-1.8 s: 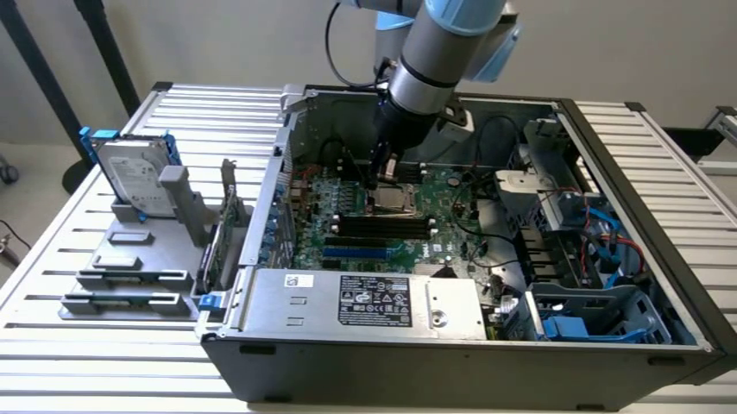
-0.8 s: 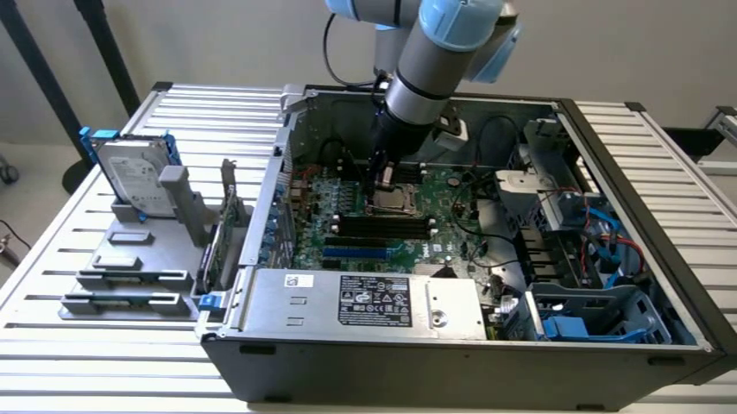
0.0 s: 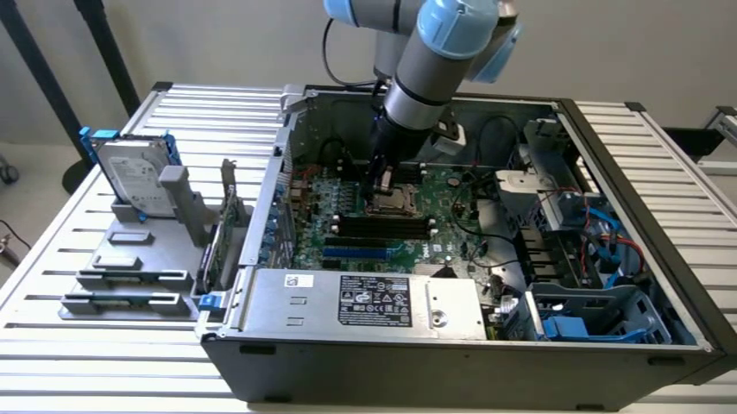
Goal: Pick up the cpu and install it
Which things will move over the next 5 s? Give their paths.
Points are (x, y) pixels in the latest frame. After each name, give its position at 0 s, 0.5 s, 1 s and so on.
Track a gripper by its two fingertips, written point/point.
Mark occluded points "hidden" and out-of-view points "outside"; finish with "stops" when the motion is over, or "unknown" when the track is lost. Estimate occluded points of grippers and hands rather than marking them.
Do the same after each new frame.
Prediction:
gripper: (367, 197)/(367, 195) (365, 192)/(365, 190) (358, 188)/(358, 186) (347, 183)/(347, 181) (343, 182)/(343, 180) (343, 182)/(343, 180) (343, 182)/(343, 180) (343, 182)/(343, 179) (333, 181)/(334, 179) (329, 178)/(329, 176) (329, 175)/(330, 173)

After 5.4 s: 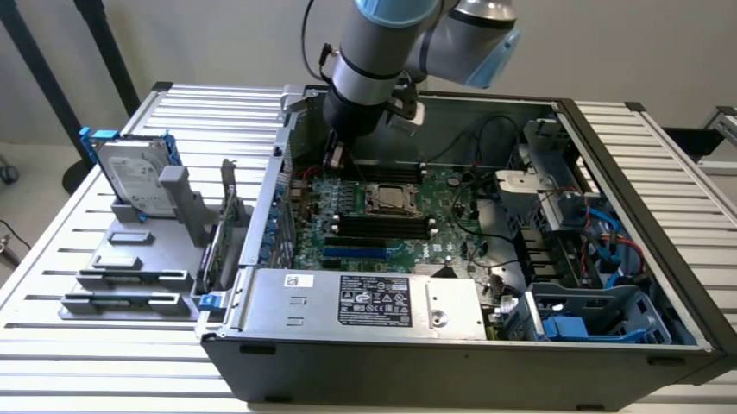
gripper: (331, 172)/(331, 170) (333, 171)/(333, 169) (335, 170)/(335, 168) (337, 169)/(338, 167) (339, 168)/(340, 166) (341, 167)/(342, 165) (342, 164)/(344, 162) (342, 158)/(344, 157) stops

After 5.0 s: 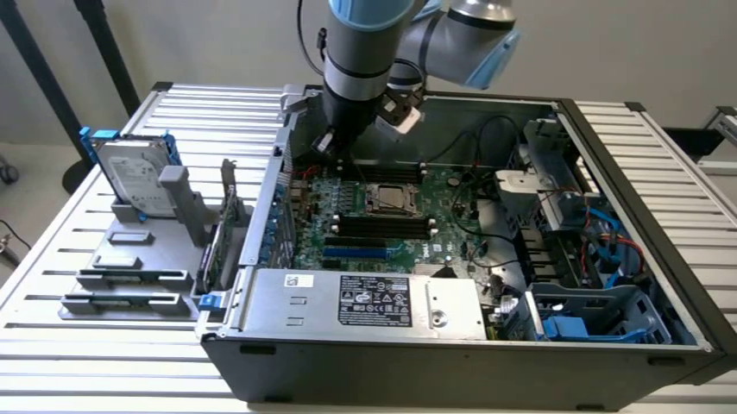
metal CPU socket lever: (357, 168) (362, 166) (370, 168) (381, 171) stops
gripper: (342, 155)/(344, 154) (348, 156)/(350, 154) (358, 156)/(359, 154) (368, 157)/(369, 155) (373, 160)/(374, 158) (373, 164)/(374, 162) (372, 168)/(374, 166) (372, 171)/(373, 169) (371, 173)/(373, 172) stops

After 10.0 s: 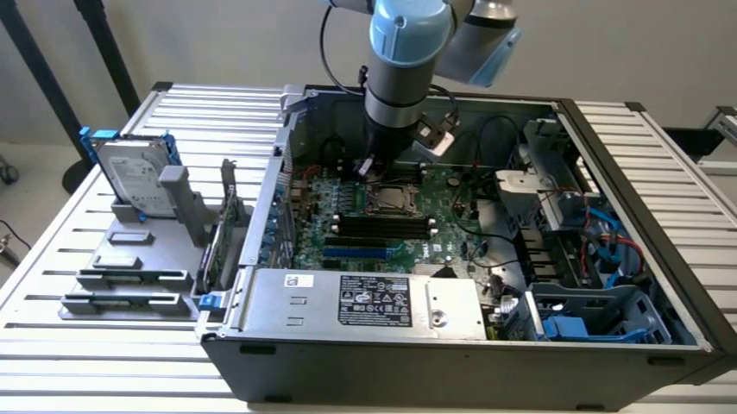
gripper: (379, 179)/(381, 178) (381, 179)/(382, 178) (382, 180)/(383, 179) (383, 181)/(385, 179) (385, 181)/(387, 180) (388, 182)/(390, 180) (392, 182)/(393, 181) stops

